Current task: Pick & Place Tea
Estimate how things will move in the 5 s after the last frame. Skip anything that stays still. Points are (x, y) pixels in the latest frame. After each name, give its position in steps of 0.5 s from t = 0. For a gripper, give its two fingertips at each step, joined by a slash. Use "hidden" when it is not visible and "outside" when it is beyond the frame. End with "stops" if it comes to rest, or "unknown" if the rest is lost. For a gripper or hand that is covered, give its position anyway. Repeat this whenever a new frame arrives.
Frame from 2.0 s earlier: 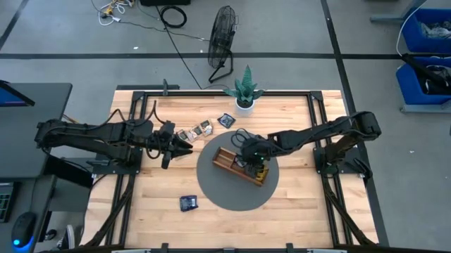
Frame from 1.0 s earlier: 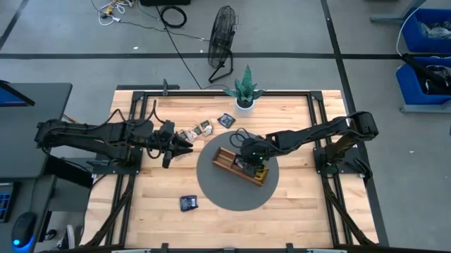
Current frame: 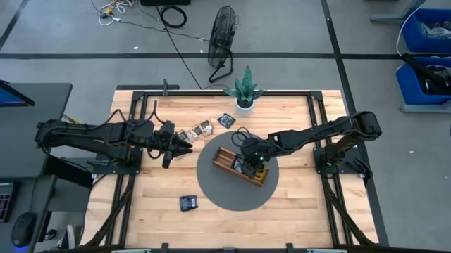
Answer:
dark blue tea packet: (188, 203) (188, 203) (188, 203) (188, 203) (189, 203) (191, 201) (193, 198) (198, 189) (207, 190) (214, 184) (216, 181)
robot's left gripper: (192, 146)/(192, 151) (186, 165)/(185, 170) (181, 188)/(180, 196) (182, 196)/(184, 205) (184, 195)/(184, 202) (187, 194)/(187, 194) (188, 193)/(188, 193) (191, 190)/(191, 190) (200, 190)/(200, 190) (206, 184)/(206, 184) (207, 181)/(207, 181)
robot's right gripper: (241, 167)/(244, 161) (233, 172)/(235, 167) (232, 171)/(234, 166) (234, 173)/(235, 167) (233, 168)/(235, 162) (233, 166)/(236, 161) (228, 168)/(230, 164) (227, 172)/(229, 168) (225, 175)/(226, 169) (224, 175)/(225, 169) (223, 179)/(224, 174)

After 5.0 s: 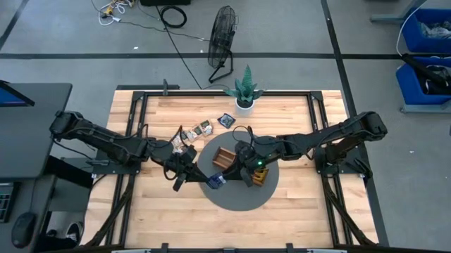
dark blue tea packet: (216, 181) (217, 180) (219, 184) (221, 188) (219, 170) (217, 164) (216, 159) (215, 155) (214, 153) (214, 153) (210, 162)
robot's left gripper: (207, 181)/(207, 181) (209, 179)/(209, 179) (210, 177)/(209, 178) (206, 168)/(202, 176) (204, 146)/(205, 156) (205, 152)/(207, 160) (205, 151)/(207, 159) (206, 151)/(207, 158) (207, 150)/(208, 153) (207, 153)/(207, 154) (206, 164)/(206, 164)
robot's right gripper: (223, 179)/(224, 174) (223, 181)/(223, 177) (224, 180)/(224, 179) (228, 183)/(228, 183) (226, 163)/(226, 163) (224, 157)/(224, 157) (224, 153)/(224, 153) (222, 149)/(222, 149) (221, 147)/(221, 147) (219, 144)/(219, 144) (220, 138)/(219, 139)

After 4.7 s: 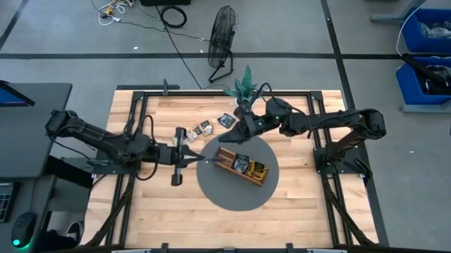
dark blue tea packet: (211, 160) (209, 164) (207, 169) (204, 171) (203, 172) (203, 172) (204, 170) (215, 167) (229, 163) (240, 161) (243, 162)
robot's left gripper: (205, 158)/(205, 158) (207, 162)/(207, 162) (203, 165)/(203, 165) (199, 168)/(199, 168) (199, 168)/(199, 168) (199, 169)/(199, 169) (201, 166)/(200, 166) (201, 163)/(199, 170) (201, 154)/(200, 162) (196, 144)/(195, 152) (196, 143)/(196, 150)
robot's right gripper: (219, 139)/(219, 140) (219, 145)/(218, 143) (217, 153)/(218, 150) (210, 165)/(211, 159) (205, 170)/(207, 164) (205, 169)/(207, 164) (206, 168)/(206, 168) (215, 164)/(215, 164) (227, 159)/(227, 159) (248, 160)/(248, 160) (250, 156)/(250, 156)

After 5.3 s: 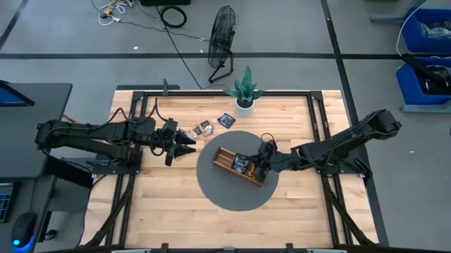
robot's left gripper: (196, 143)/(196, 150) (195, 141)/(196, 148) (195, 139)/(196, 146) (195, 139)/(196, 146) (194, 140)/(195, 146) (194, 128)/(197, 134) (202, 122)/(206, 124) (209, 119)/(214, 118) (214, 115)/(219, 116) (212, 119)/(217, 121) (210, 121)/(215, 124)

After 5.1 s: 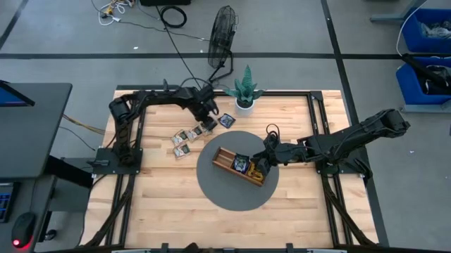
robot's left gripper: (207, 124)/(211, 128) (213, 123)/(216, 128) (216, 113)/(221, 114) (219, 118)/(224, 117) (216, 123)/(221, 124) (224, 115)/(228, 119) (217, 114)/(220, 119) (196, 121)/(199, 126) (182, 118)/(184, 123) stops
robot's right gripper: (250, 160)/(253, 157) (250, 157)/(253, 154) (250, 155)/(253, 152) (251, 155)/(254, 151) (248, 150)/(252, 147) (246, 145)/(250, 144) (245, 138)/(249, 138) (238, 136)/(242, 137) (229, 128)/(233, 128) (232, 124)/(237, 125) (227, 120)/(231, 122)

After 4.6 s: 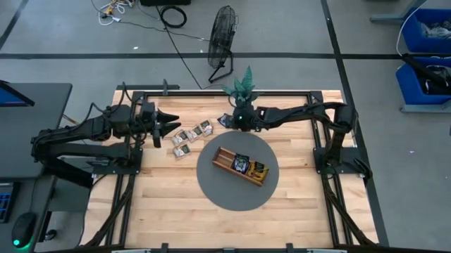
robot's right gripper: (232, 125)/(237, 126) (226, 121)/(231, 123) (226, 124)/(227, 124) (232, 122)/(232, 122) (231, 121)/(231, 121) (226, 122)/(226, 122) (232, 128)/(232, 128) (242, 131)/(242, 131) (253, 134)/(253, 134) (264, 135)/(264, 135) (257, 135)/(257, 135)

